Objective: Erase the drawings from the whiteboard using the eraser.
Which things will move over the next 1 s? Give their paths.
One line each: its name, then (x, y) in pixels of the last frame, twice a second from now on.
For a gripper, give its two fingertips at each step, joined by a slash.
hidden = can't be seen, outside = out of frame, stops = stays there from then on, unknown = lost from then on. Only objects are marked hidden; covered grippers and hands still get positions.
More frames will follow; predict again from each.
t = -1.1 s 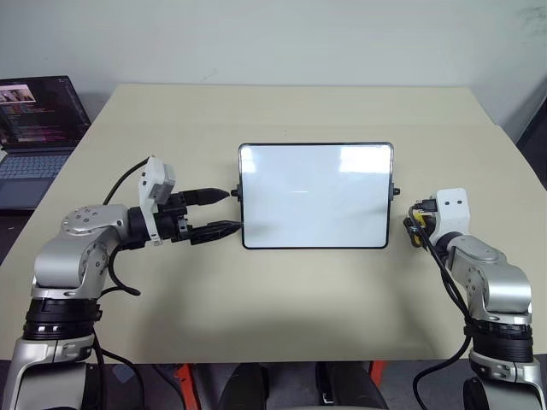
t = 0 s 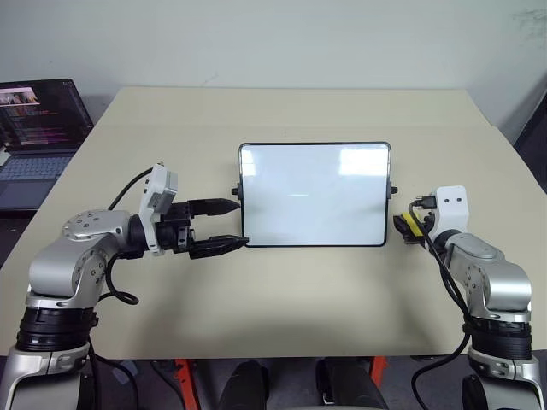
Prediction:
left gripper: (240, 205)/(250, 240) (244, 214)/(260, 248) (235, 246)/(270, 252)
right gripper: (394, 216)/(432, 213) (420, 209)/(462, 208) (408, 250)/(449, 249)

